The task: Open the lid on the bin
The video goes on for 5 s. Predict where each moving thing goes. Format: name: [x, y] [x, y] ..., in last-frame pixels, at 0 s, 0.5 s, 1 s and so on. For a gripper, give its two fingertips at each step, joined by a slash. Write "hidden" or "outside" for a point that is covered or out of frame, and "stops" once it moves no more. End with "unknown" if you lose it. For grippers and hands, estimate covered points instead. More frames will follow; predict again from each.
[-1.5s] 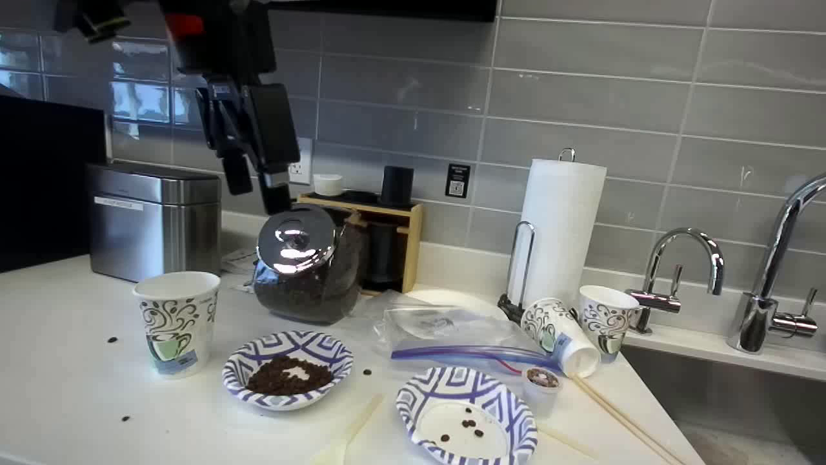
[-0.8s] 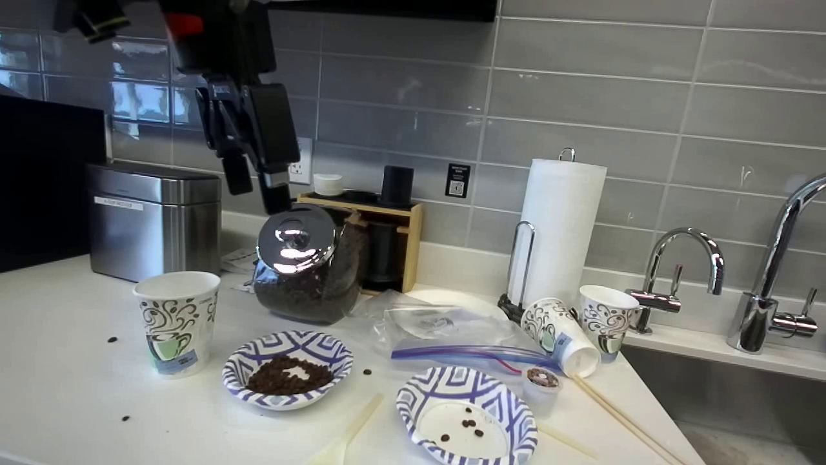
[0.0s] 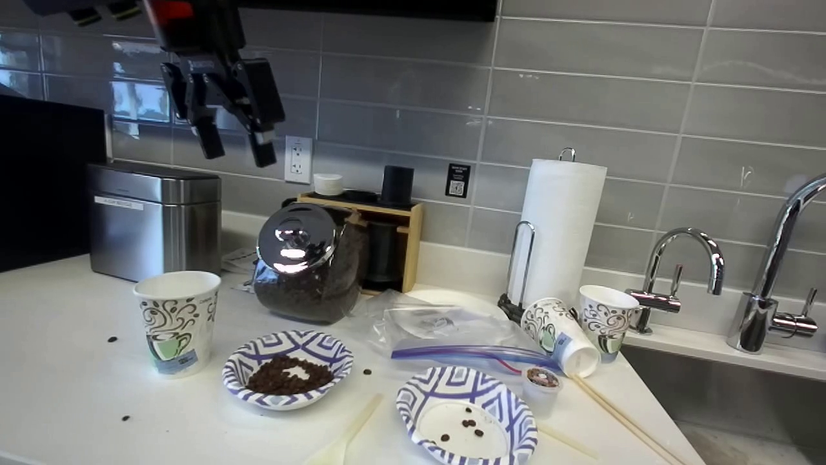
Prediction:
gripper: [268, 166]/[219, 160] [209, 134]/[149, 133] [154, 126]/[82, 128] [155, 126]/[83, 128] [118, 118]/[42, 123] [120, 134]/[48, 147] [125, 139]/[63, 158] [132, 135]/[81, 161] [139, 138]/[93, 165] [142, 137]/[97, 165] [150, 141]/[107, 170]

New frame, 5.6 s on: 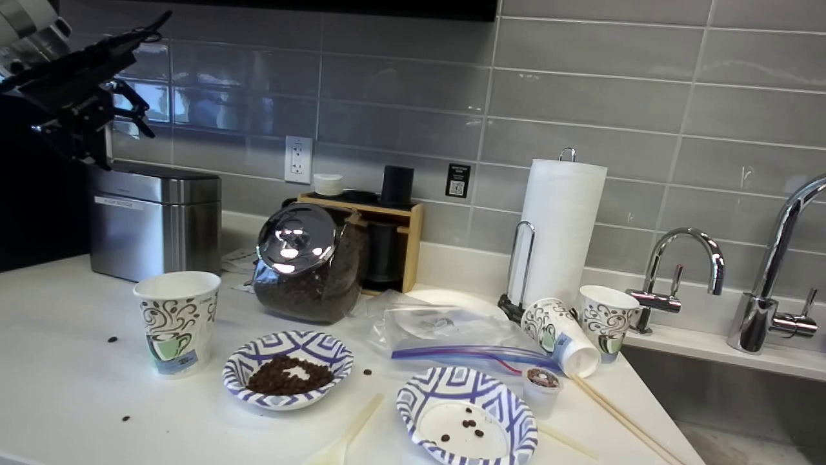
gripper: [151, 136]/[111, 167] [150, 138]/[113, 170] [152, 138]/[117, 171] [154, 133]/[121, 166] [146, 130]/[113, 163] [141, 137]/[106, 169] [147, 143]/[112, 174] [153, 143]/[120, 176] [153, 143]/[121, 175] [154, 137]/[121, 170] [158, 128]/[127, 161]

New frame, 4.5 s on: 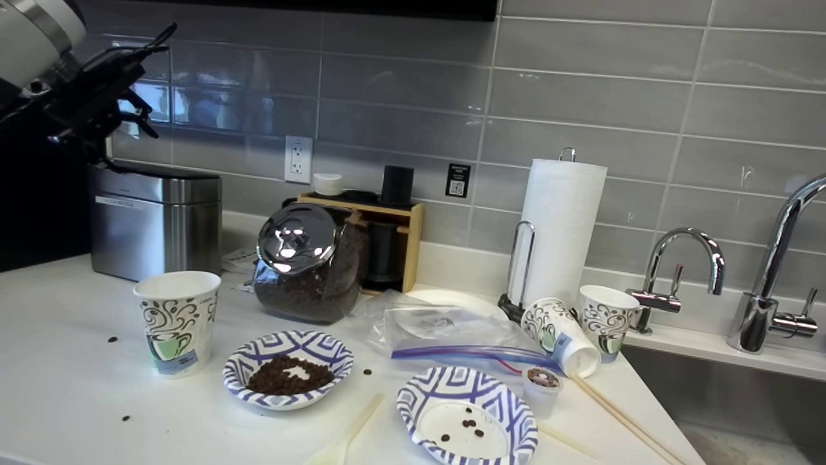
dark bin lid: [156, 169] [159, 164] [162, 159] [166, 154] [173, 150] [179, 147] [185, 148] stops
gripper: [154, 136]/[122, 169] [159, 127]/[128, 160] [174, 119]/[146, 152] [183, 109]/[157, 143] [188, 104]/[165, 138] [195, 100]/[174, 133] [200, 98]/[179, 131] [203, 100]/[183, 133] [203, 100]/[181, 131] [204, 109]/[168, 132] [188, 105]/[139, 116]

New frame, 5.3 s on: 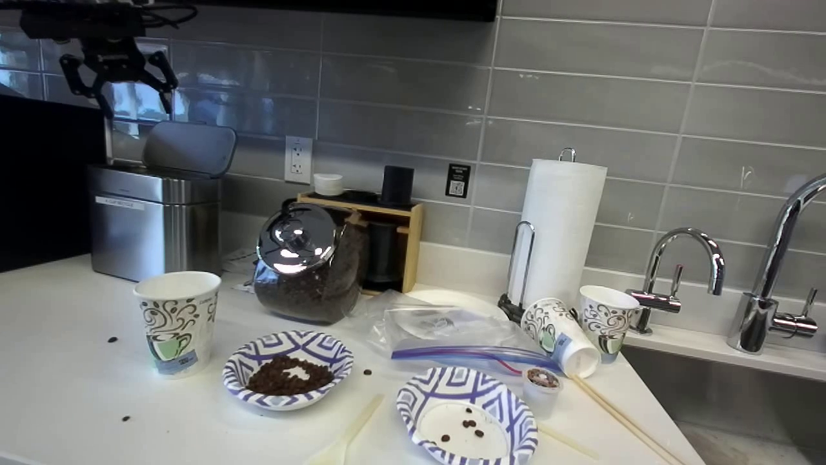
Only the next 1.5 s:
gripper: [170, 112]/[116, 117] [140, 119]/[81, 119] [119, 117]/[59, 118] [115, 111]/[58, 116]

